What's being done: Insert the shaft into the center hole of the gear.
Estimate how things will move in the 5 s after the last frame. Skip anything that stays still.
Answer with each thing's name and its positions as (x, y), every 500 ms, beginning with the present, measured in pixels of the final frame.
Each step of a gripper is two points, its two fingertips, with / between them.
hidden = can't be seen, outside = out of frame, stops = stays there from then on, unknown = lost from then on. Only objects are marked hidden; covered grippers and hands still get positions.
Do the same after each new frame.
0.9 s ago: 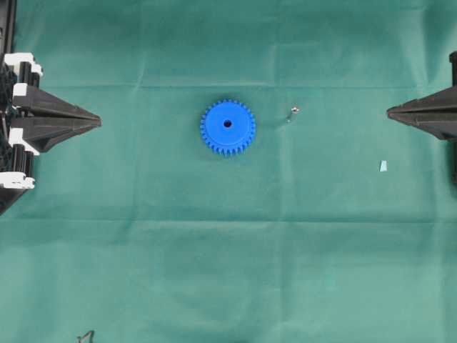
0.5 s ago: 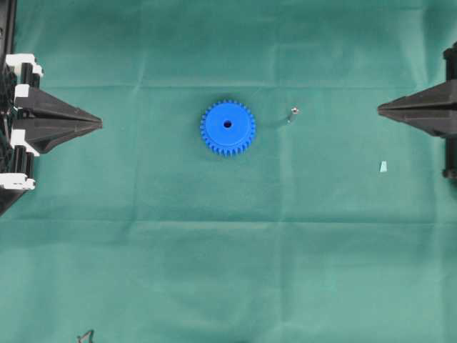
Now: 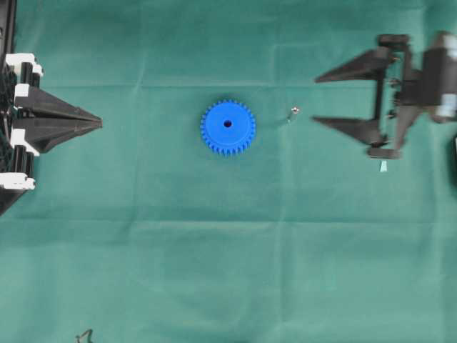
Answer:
small metal shaft: (293, 114) (293, 114) (293, 114) (293, 114) (285, 115) (266, 117) (246, 120) (235, 120) (230, 122) (228, 123) (226, 115)
right gripper: (314, 80)/(311, 118) (301, 86)/(296, 120) (293, 97)/(289, 119) (293, 107)/(292, 116) (285, 108)/(283, 117) (265, 111)/(264, 120) (246, 114)/(244, 123) (234, 115)/(233, 124) (229, 116)/(228, 125) (226, 117)/(226, 126) (226, 109)/(225, 118)

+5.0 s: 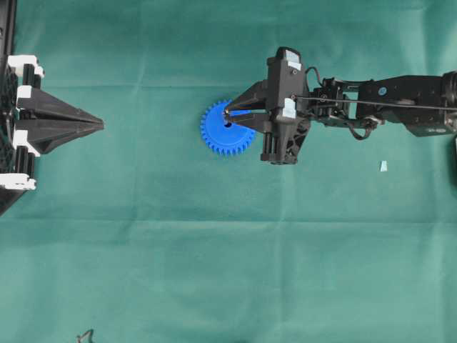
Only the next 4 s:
right gripper: (226, 109)/(225, 118) (221, 111)/(221, 121) (225, 109)/(225, 119) (227, 108)/(226, 117) (226, 111)/(226, 120) (229, 118)/(228, 126) (226, 117)/(225, 126) (228, 110)/(225, 129) (224, 99)/(221, 136)

